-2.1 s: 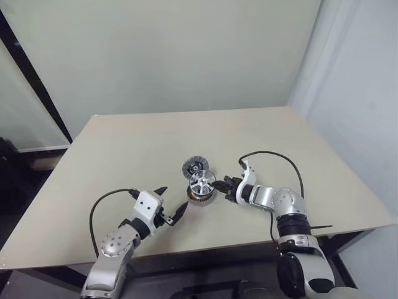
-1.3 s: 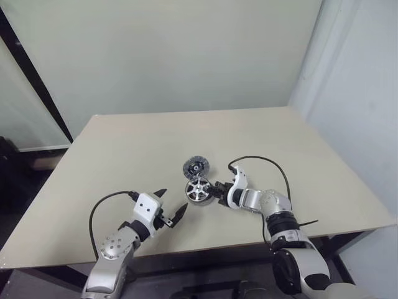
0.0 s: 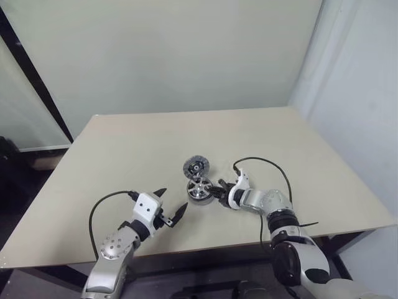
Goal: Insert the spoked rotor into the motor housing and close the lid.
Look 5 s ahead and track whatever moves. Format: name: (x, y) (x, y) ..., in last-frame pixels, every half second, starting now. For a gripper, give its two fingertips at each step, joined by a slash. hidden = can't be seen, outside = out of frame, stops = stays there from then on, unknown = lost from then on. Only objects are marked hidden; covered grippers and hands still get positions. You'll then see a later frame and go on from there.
round gray lid: (197, 167) (196, 167) (196, 167) (197, 168) (191, 171) (187, 173) stops
left gripper: (167, 188)/(188, 202) (167, 188)/(188, 202) (167, 188)/(188, 202) (167, 188)/(188, 202) (167, 188)/(188, 202) (166, 188)/(187, 203) (171, 195)/(186, 205) (178, 202)/(183, 205) stops
right gripper: (208, 189)/(208, 191) (207, 186)/(207, 189) (206, 184)/(207, 187) (202, 181)/(204, 183) (202, 178)/(204, 180) (199, 188)/(201, 190) (203, 190)/(205, 192) (210, 191)/(212, 193) (211, 196)/(213, 195) (210, 201)/(212, 194) (210, 207)/(212, 192)

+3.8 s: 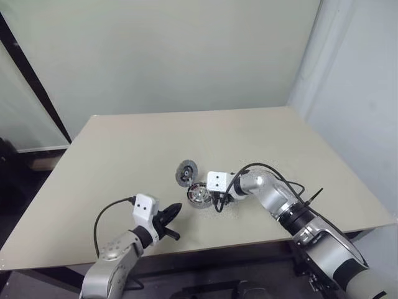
silver spoked rotor: (201, 193) (201, 193) (201, 193) (203, 194) (203, 202) (205, 207) (209, 207) (206, 212) (198, 213) (189, 215) (182, 216)
round motor housing: (201, 195) (201, 195) (201, 195) (204, 196) (204, 205) (206, 209) (210, 209) (206, 214) (198, 215) (190, 217) (183, 218)
round gray lid: (187, 173) (187, 173) (187, 173) (200, 171) (210, 180) (222, 185) (230, 189) (227, 192) (216, 193) (204, 194) (197, 194)
left gripper: (181, 203)/(182, 204) (180, 204)/(181, 205) (179, 204)/(181, 205) (177, 204)/(178, 205) (171, 204)/(173, 206) (161, 212)/(162, 214) (164, 211)/(165, 213) (167, 210)/(169, 211) (166, 211)/(168, 212) stops
right gripper: (211, 194)/(213, 196) (211, 199)/(212, 194) (210, 205)/(212, 193) (208, 210)/(210, 191) (203, 215)/(206, 196) (198, 217)/(207, 200) (201, 217)/(210, 200) (197, 222)/(207, 204) (186, 223)/(196, 205) (174, 224)/(185, 205) (162, 228)/(174, 201)

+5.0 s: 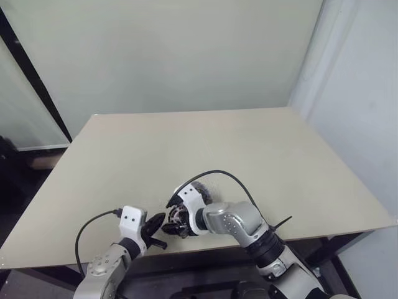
round gray lid: (197, 194) (198, 195) (199, 195) (193, 200) (188, 209) (183, 216) stops
left gripper: (165, 212)/(166, 214) (157, 215)/(158, 216) (149, 218)/(150, 219) (148, 218)/(150, 219) (151, 218)/(152, 219) (153, 219)/(154, 221) (153, 224)/(155, 226) (154, 224)/(155, 226) (157, 222)/(159, 224) (159, 225)/(161, 226) (164, 223)/(165, 225)
right gripper: (162, 228)/(174, 201) (182, 209)/(189, 192) (202, 191)/(204, 182) (200, 200)/(203, 191) (192, 209)/(197, 192) (185, 218)/(190, 195) (181, 226)/(182, 203) (181, 225)/(182, 204) (179, 225)/(182, 205) (181, 226)/(182, 205) (182, 227)/(183, 206)

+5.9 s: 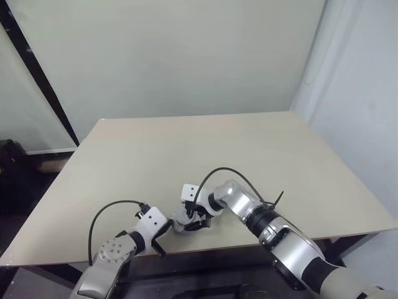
round motor housing: (187, 221) (187, 221) (186, 221) (186, 221) (182, 219) (179, 210) (176, 196) (174, 186) (174, 190) (175, 194) (167, 190)
round gray lid: (187, 217) (186, 217) (186, 217) (184, 217) (181, 216) (178, 207) (175, 192) (172, 182) (173, 186) (174, 191) (166, 187)
left gripper: (172, 220)/(174, 222) (172, 218)/(173, 220) (172, 218)/(173, 219) (171, 218)/(172, 220) (168, 219)/(170, 221) (164, 214)/(166, 216) (158, 204)/(160, 207) (159, 192)/(160, 198) (164, 188)/(164, 196) (170, 183)/(169, 195) (160, 180)/(160, 191)
right gripper: (184, 229)/(185, 207) (184, 220)/(190, 204) (197, 213)/(201, 213) (185, 211)/(199, 219) (185, 210)/(195, 217) (187, 202)/(192, 208) (186, 188)/(190, 195) (185, 178)/(189, 186) (186, 182)/(189, 190) (186, 186)/(190, 194) (186, 182)/(189, 188)

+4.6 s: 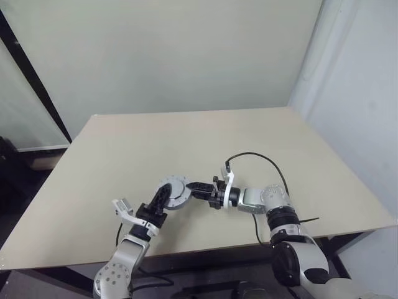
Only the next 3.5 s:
round motor housing: (175, 194) (165, 189) (155, 184) (135, 188) (133, 191) (127, 197) stops
round gray lid: (174, 191) (164, 186) (154, 181) (134, 186) (132, 189) (125, 195) stops
left gripper: (170, 183)/(169, 195) (157, 179)/(158, 191) (144, 174)/(146, 186) (130, 178)/(134, 189) (131, 180)/(135, 191) (125, 186)/(131, 198) (126, 177)/(143, 184) (127, 169)/(154, 173)
right gripper: (186, 186)/(190, 194) (186, 181)/(189, 186) (186, 176)/(188, 179) (177, 199)/(186, 180) (177, 204)/(188, 181) (180, 205)/(191, 182) (193, 196)/(206, 178) (202, 189)/(216, 174)

